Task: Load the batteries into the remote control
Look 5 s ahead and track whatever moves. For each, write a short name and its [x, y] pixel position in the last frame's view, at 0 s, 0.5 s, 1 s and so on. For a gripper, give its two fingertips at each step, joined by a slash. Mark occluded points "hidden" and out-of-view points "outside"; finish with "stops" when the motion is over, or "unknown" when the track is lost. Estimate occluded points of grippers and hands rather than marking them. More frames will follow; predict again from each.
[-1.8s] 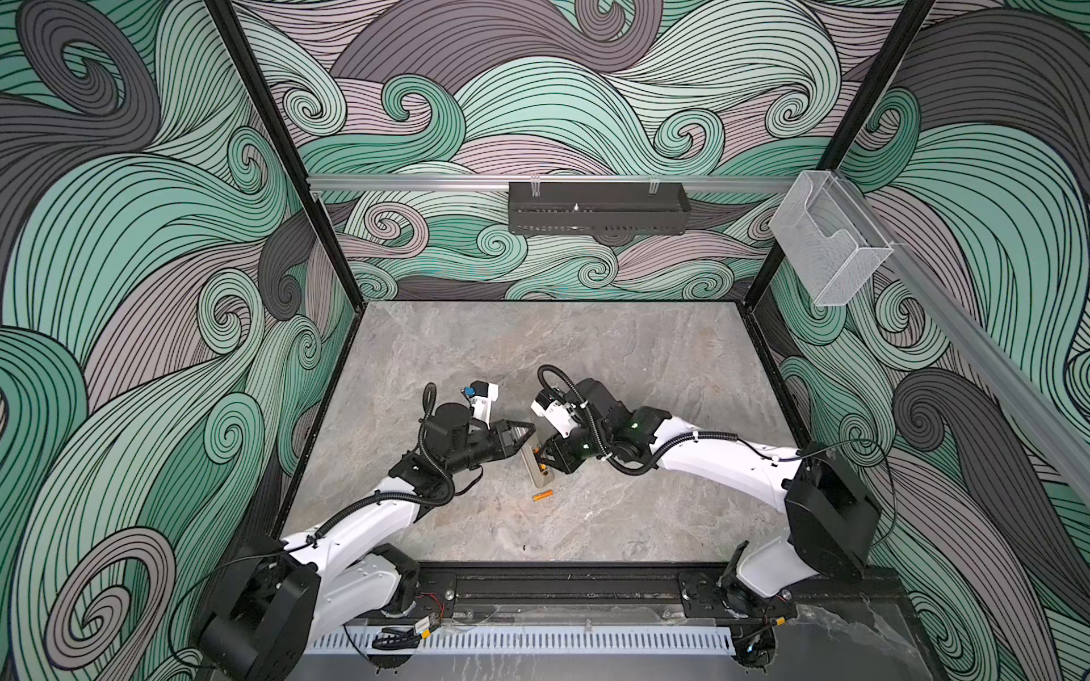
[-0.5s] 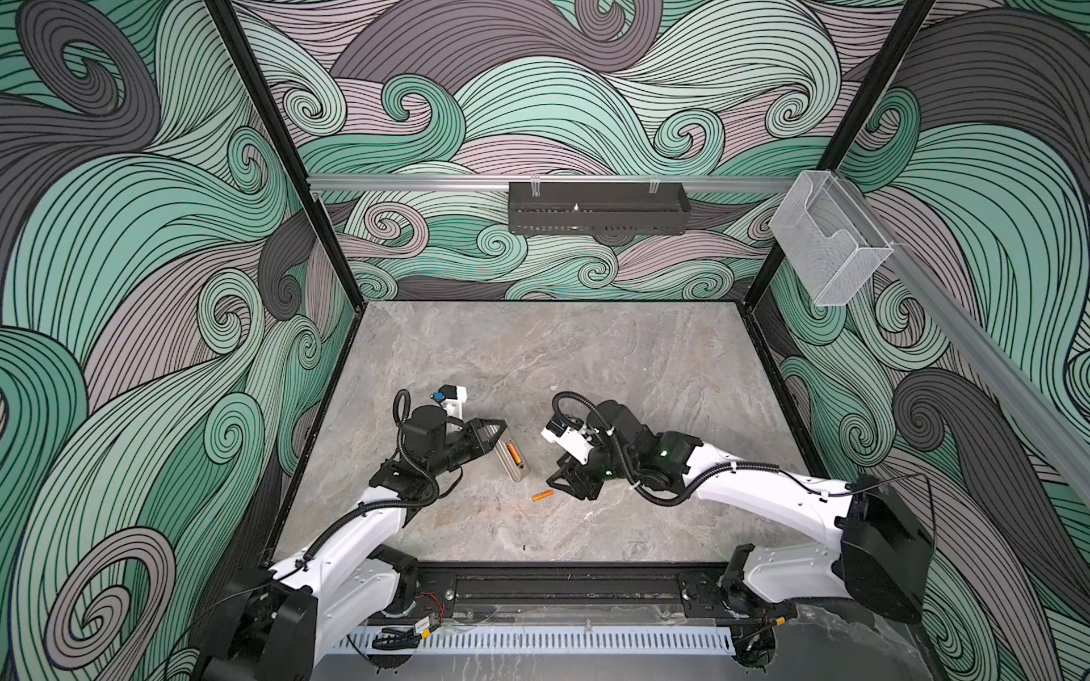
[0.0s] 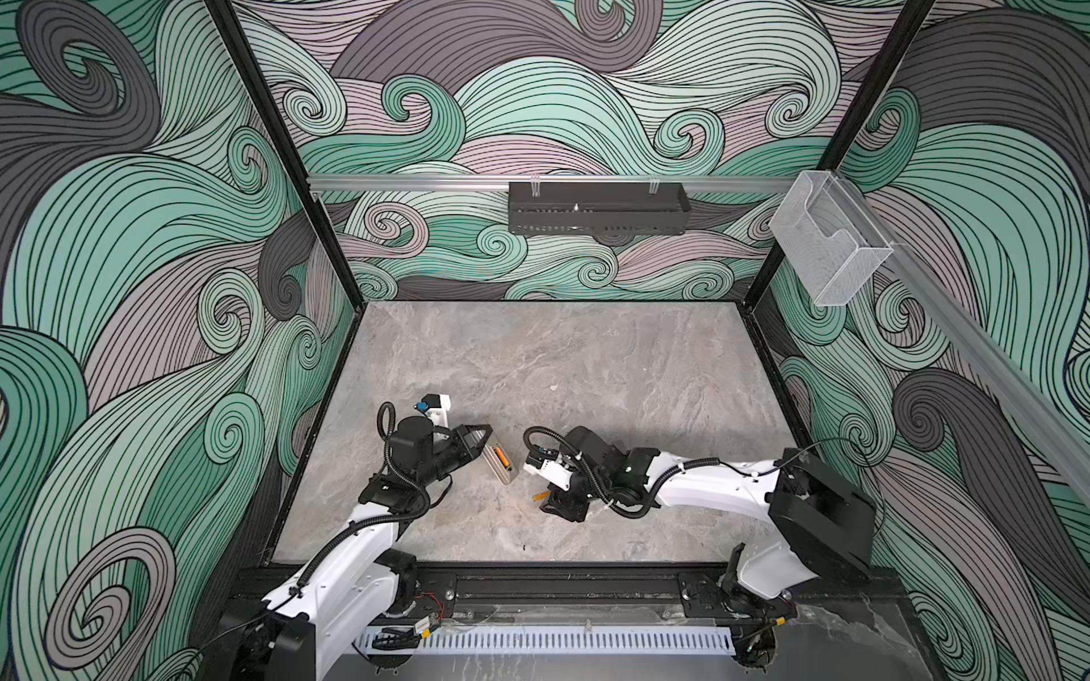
orange battery: [543, 495] [543, 495] [543, 495] [544, 495] [545, 492] [552, 480] stops
robot's right gripper: [542, 509]/[549, 491] [539, 505]/[546, 487] [540, 505]/[546, 489] [542, 503]/[547, 490] [545, 497]/[547, 491] [553, 482]/[556, 477] stops

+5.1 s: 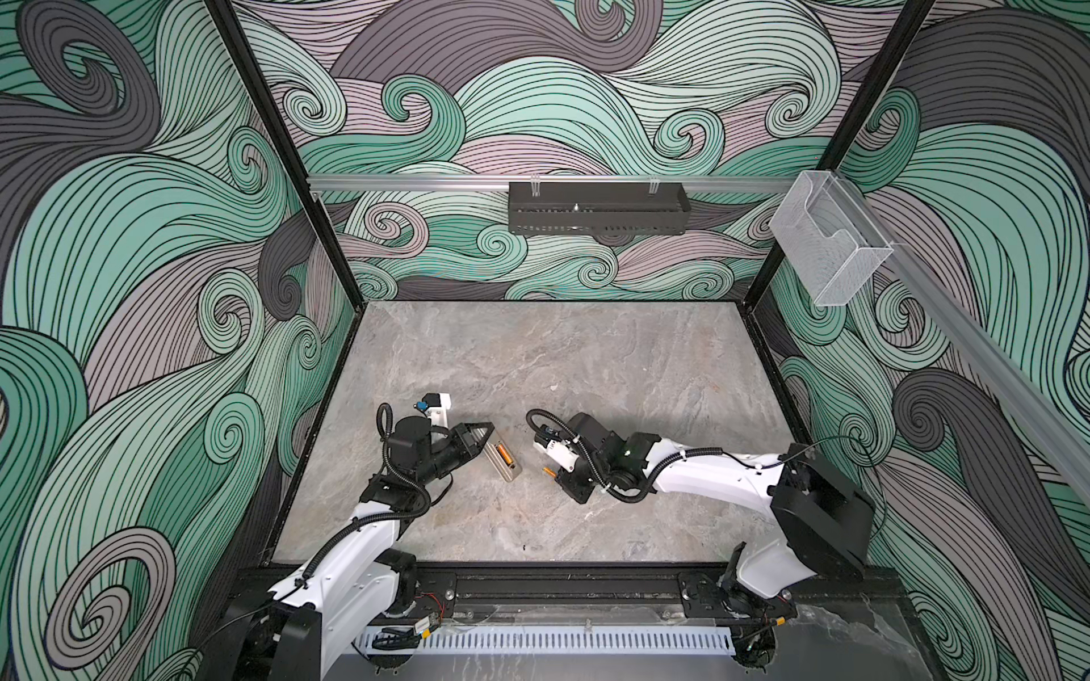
orange battery: [554, 475] [538, 457] [521, 456] [515, 455] stops
robot's right gripper: [558, 480]/[559, 477] [544, 462]/[546, 460] [529, 465]/[530, 462] [523, 463]/[526, 460] stops

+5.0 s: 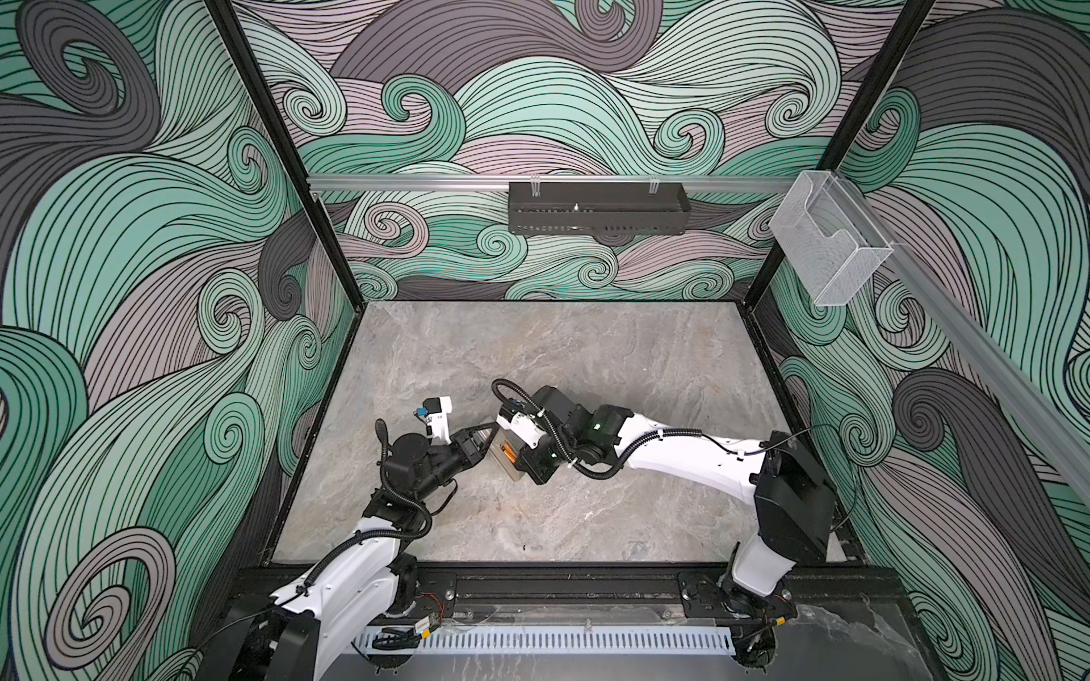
grey remote control: [506, 453] [508, 453] [509, 453] [511, 453] [514, 456] [518, 465] [524, 473] [527, 480] stops
orange battery: [509, 456] [511, 456] [513, 455] [515, 455] [517, 458] [522, 469] [527, 479] [532, 489] stops
orange battery: [513, 453] [514, 453] [516, 453] [518, 453] [521, 457] [527, 467] [531, 478] [535, 486] stops
robot's left gripper: [494, 429]/[497, 427] [495, 428]/[499, 426] [498, 429]/[501, 427] [500, 430]/[504, 428] [503, 432]/[506, 430] [511, 437]/[514, 436] [519, 445]/[521, 444] [524, 450]/[526, 448] stops
robot's right gripper: [517, 465]/[519, 463] [517, 464]/[520, 461] [516, 465]/[521, 460] [513, 465]/[522, 456] [518, 460]/[529, 447] [542, 484]/[550, 455] [542, 501]/[544, 473] [538, 505]/[539, 484] stops

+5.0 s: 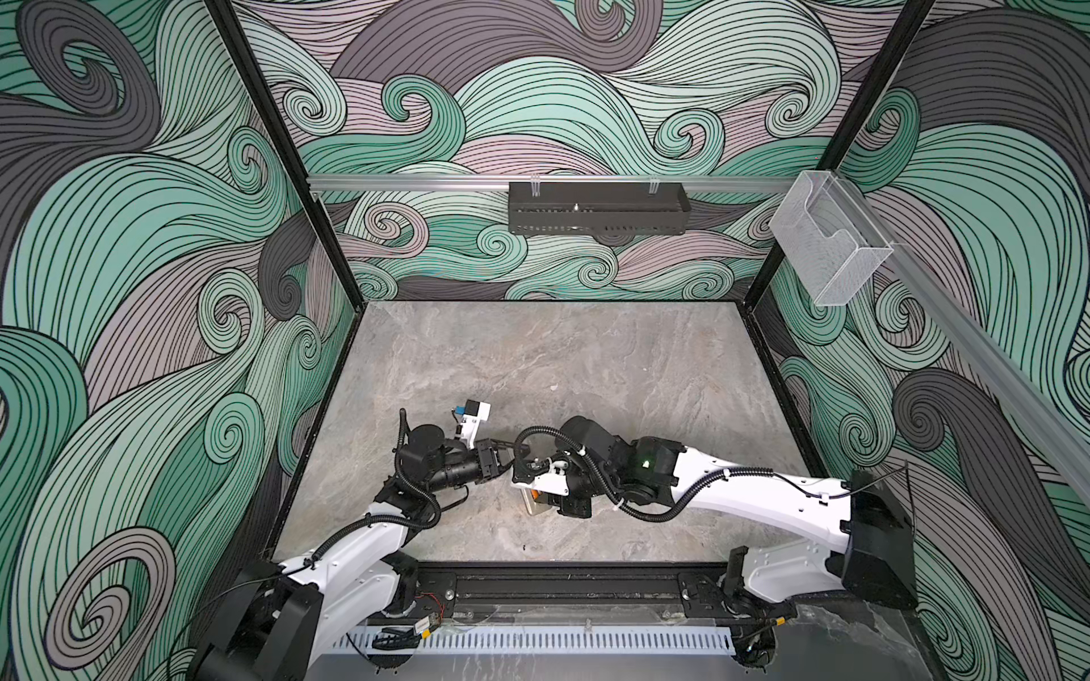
robot's right gripper: [537, 501]/[537, 487] [537, 498]/[537, 488] [536, 495]/[536, 489] [536, 494]/[536, 488] [532, 486]/[532, 482] [532, 486]/[532, 480] [536, 479]/[537, 474] [536, 482]/[536, 480] [534, 481]/[534, 480] [534, 481]/[534, 478] [547, 466]/[554, 447]

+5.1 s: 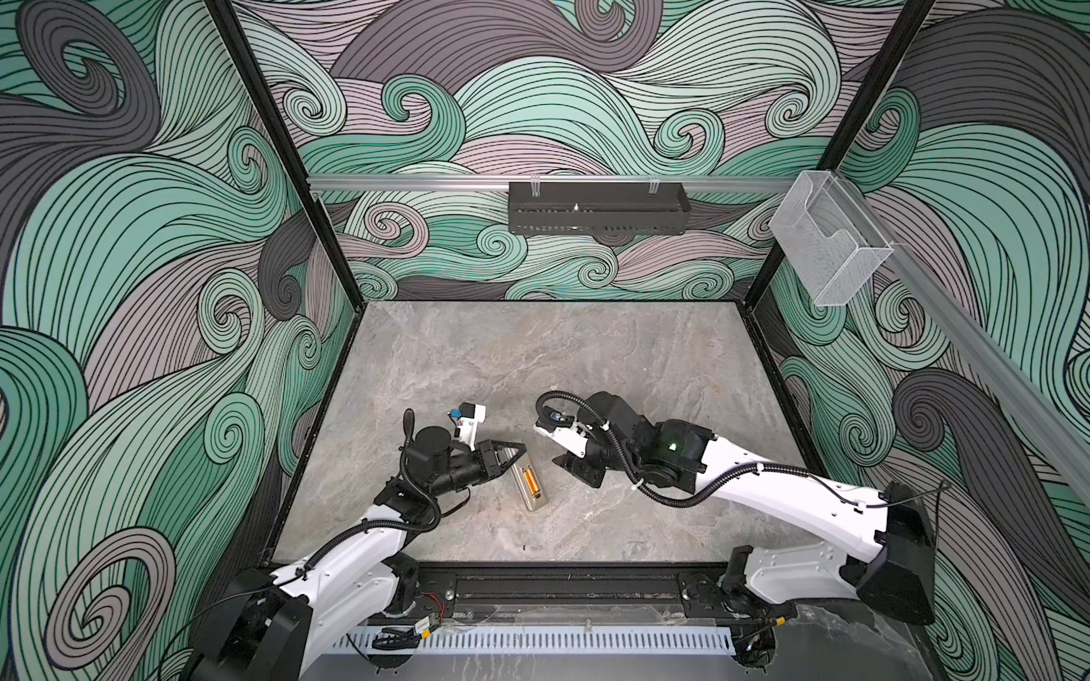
robot's right gripper: [556, 461]/[565, 439] [601, 441]/[623, 426] [613, 453]/[640, 440] [614, 460]/[638, 449] [614, 461]/[635, 452] [616, 462]/[632, 455] [618, 461]/[631, 456] [617, 461]/[627, 456] [616, 462]/[624, 458] [603, 468]/[610, 463] [584, 455]/[591, 450]

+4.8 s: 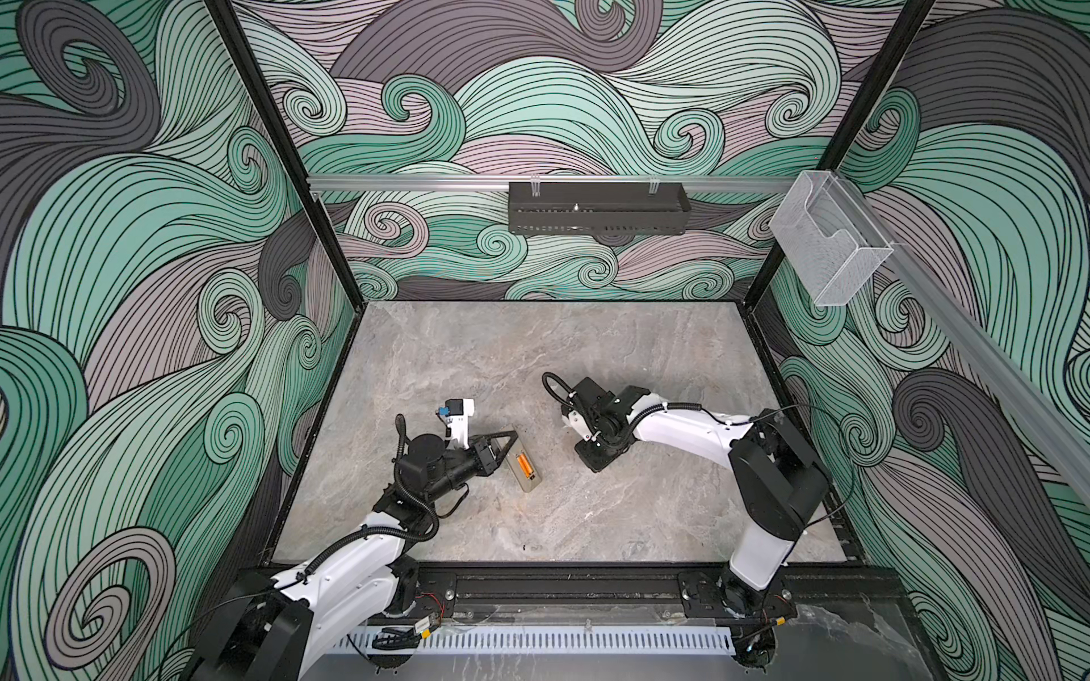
grey battery cover: [577, 453] [561, 451] [544, 450] [531, 454] stops
robot's right gripper: [589, 464]/[595, 459] [572, 454]/[579, 448] [549, 455]/[556, 448] [537, 464]/[543, 458] stops

